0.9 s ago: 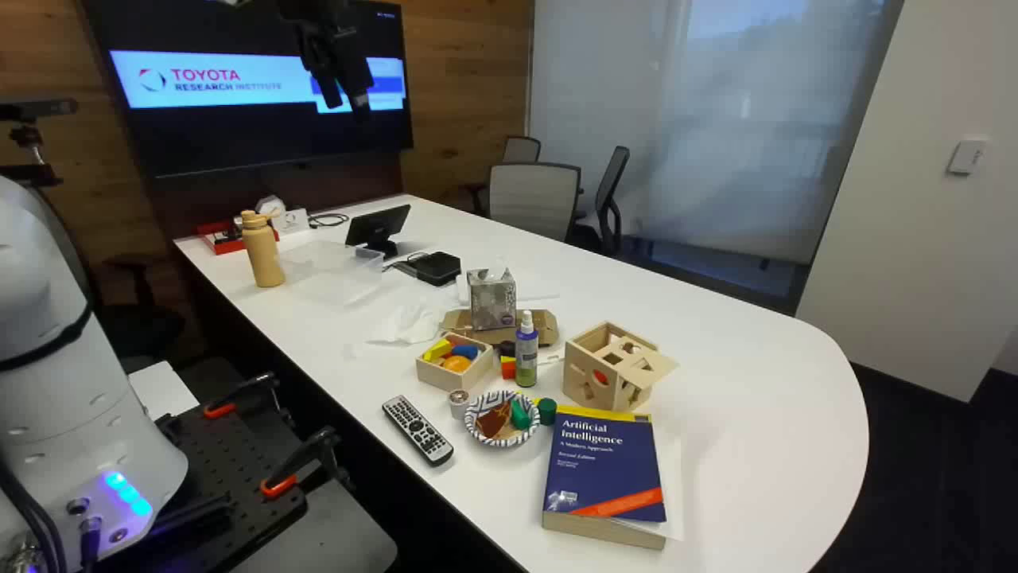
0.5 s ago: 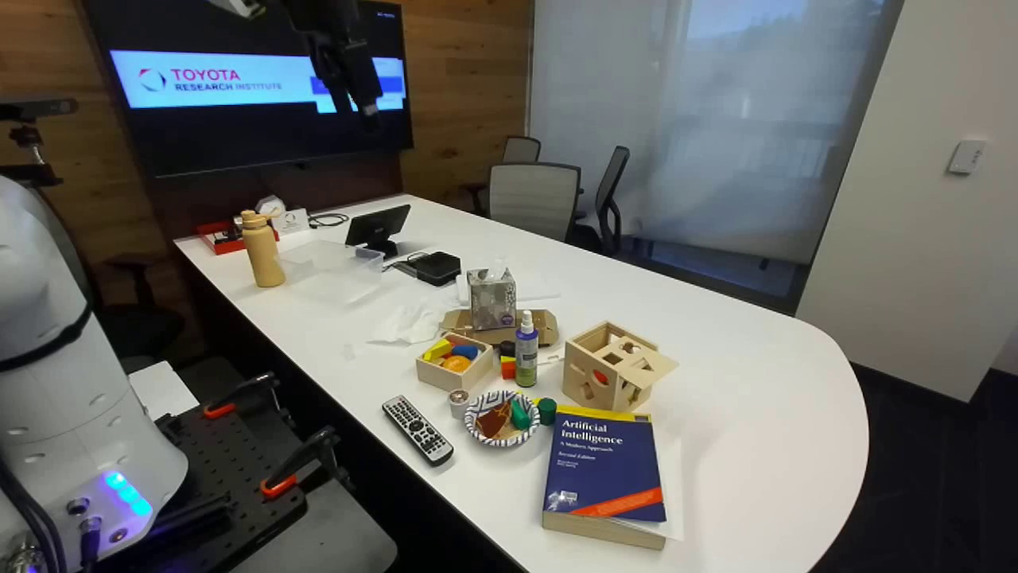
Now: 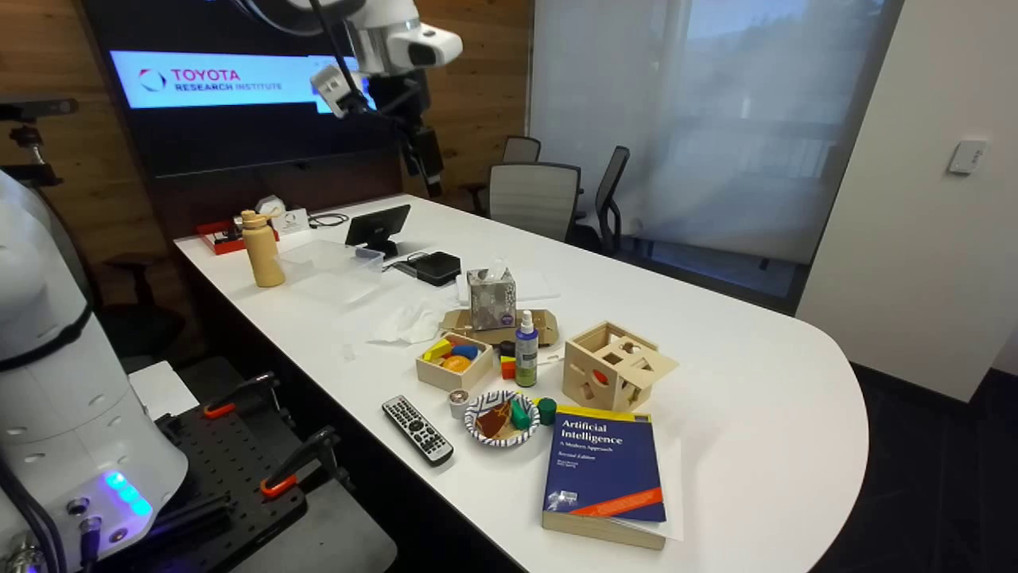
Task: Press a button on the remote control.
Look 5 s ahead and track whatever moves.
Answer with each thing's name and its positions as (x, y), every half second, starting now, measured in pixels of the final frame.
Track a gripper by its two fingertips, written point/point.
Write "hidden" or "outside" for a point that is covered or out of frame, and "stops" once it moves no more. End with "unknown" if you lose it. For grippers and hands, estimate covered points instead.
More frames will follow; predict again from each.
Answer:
gripper: (438, 196)/(418, 176) (443, 287)/(434, 261) (433, 333)/(435, 303) (406, 359)/(420, 328) (397, 392)/(418, 361) (400, 409)/(414, 390) (415, 410)/(416, 409) (421, 419)/(421, 419) stops

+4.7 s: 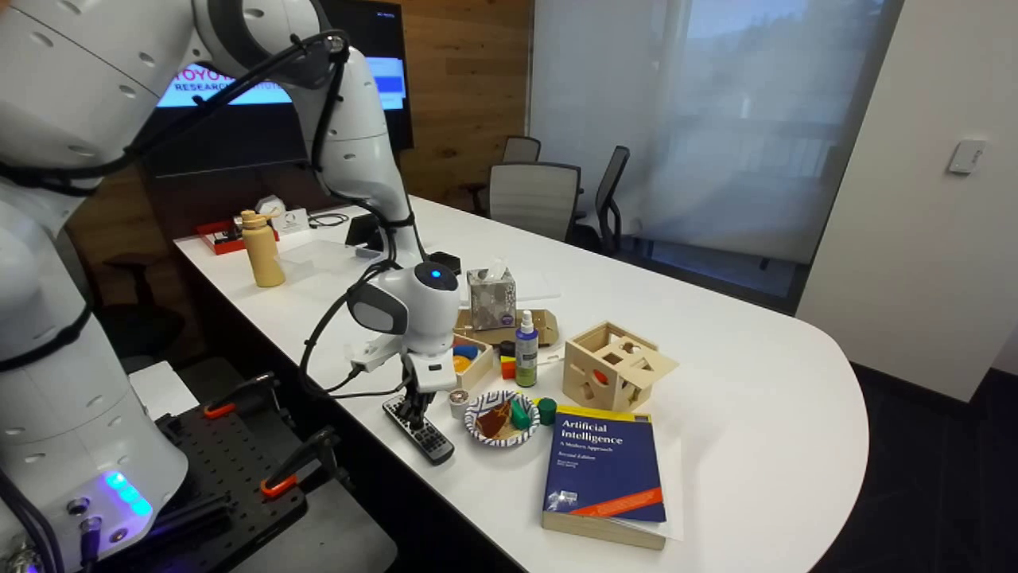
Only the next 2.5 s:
gripper: (417, 425)/(417, 425) (417, 425)/(417, 425) (417, 425)/(417, 425) (423, 414)/(423, 413) (431, 387)/(435, 380) (430, 363)/(442, 340)

